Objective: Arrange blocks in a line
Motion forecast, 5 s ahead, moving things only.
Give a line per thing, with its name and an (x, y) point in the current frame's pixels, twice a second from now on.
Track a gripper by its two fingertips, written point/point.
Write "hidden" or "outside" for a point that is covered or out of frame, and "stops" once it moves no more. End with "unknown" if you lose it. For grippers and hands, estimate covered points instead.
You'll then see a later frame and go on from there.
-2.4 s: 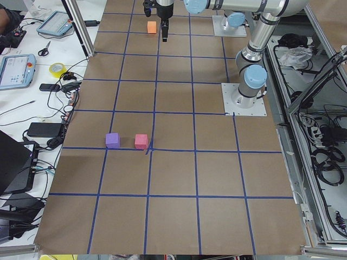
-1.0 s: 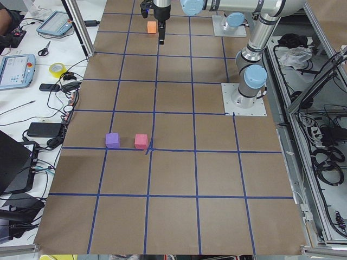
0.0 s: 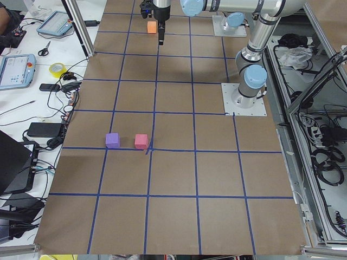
orange block: (152, 27) (152, 27) (152, 27) (152, 27) (151, 34) (149, 43) (148, 53) stops
robot's left gripper: (161, 45)/(161, 34) (160, 45)/(160, 34) (160, 45)/(160, 34) (160, 45)/(160, 34) (160, 45)/(160, 34) (160, 45)/(160, 34) (160, 45)/(160, 34) (160, 45)/(160, 34) (160, 45)/(160, 34) (160, 47)/(160, 36) (149, 50)/(150, 39)
robot's right gripper: (150, 18)/(151, 11) (150, 24)/(151, 17) (150, 28)/(151, 21) (149, 30)/(149, 25) (145, 29)/(145, 25) (142, 41)/(142, 37) (144, 55)/(145, 51) (145, 57)/(145, 52) (145, 58)/(146, 52) (143, 51)/(143, 43) (145, 19)/(146, 11)

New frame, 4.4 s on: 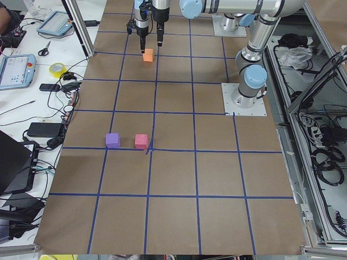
orange block: (148, 55) (148, 55) (148, 55) (148, 55) (148, 55) (148, 55) (148, 56) (143, 61) (134, 69) (127, 86) (124, 112)
robot's left gripper: (159, 47)/(160, 36) (151, 50)/(152, 39) (145, 52)/(147, 42) (141, 52)/(144, 43) (143, 55)/(146, 47) (146, 59)/(148, 51) (148, 60)/(149, 53) (148, 58)/(148, 53) (139, 65)/(138, 60) (128, 90)/(127, 84) (124, 118)/(125, 111)
robot's right gripper: (143, 53)/(144, 45) (144, 23)/(145, 15) outside outside outside outside stops

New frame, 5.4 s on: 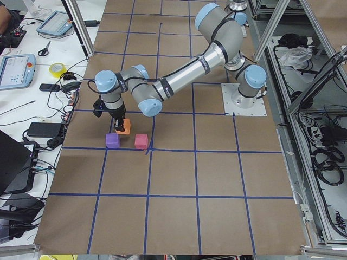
orange block: (123, 127) (125, 134) (126, 137) (126, 139) stops
robot's left gripper: (123, 130)/(124, 123) (124, 138)/(125, 130) (126, 140)/(127, 132) (126, 143)/(127, 135) (126, 144)/(127, 136) (126, 144)/(128, 137) (126, 144)/(127, 137) (125, 146)/(127, 134) (125, 137)/(128, 123) (136, 108)/(139, 94) (151, 79)/(152, 65)

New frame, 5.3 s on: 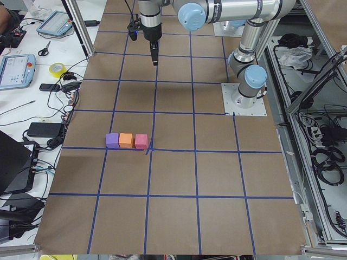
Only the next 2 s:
robot's left gripper: (156, 66)/(155, 53) (163, 46)/(161, 36) (163, 40)/(162, 30) (160, 40)/(160, 29) (160, 39)/(160, 29)

